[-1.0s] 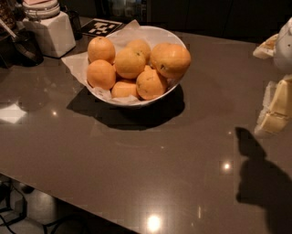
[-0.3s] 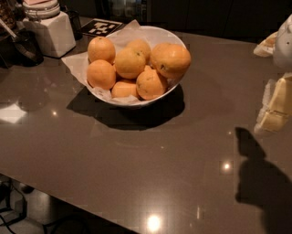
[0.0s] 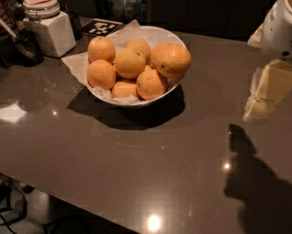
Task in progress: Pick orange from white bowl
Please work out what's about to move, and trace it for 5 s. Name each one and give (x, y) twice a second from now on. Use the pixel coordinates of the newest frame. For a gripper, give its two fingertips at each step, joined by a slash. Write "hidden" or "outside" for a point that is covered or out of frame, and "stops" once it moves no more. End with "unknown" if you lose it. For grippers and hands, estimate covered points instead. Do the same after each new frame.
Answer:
white robot gripper with cream fingers: (249, 120)/(250, 43) (225, 107)/(234, 37) (203, 94)/(215, 32) (182, 81)/(196, 26) (175, 75)/(189, 23) (171, 70)/(187, 28) (168, 72)/(185, 35) (165, 76)/(182, 41) (163, 79)/(180, 46) (163, 77)/(179, 47) (162, 76)/(178, 48)

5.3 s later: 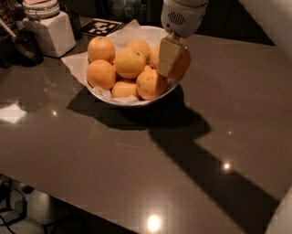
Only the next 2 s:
large orange: (173, 61) (173, 57) (176, 54) (179, 53) (183, 52)
white robot gripper with cream fingers: (162, 75)/(177, 49) (164, 71)/(178, 45) (169, 70)/(178, 41) (176, 71)/(179, 38) (182, 71)/(179, 35)

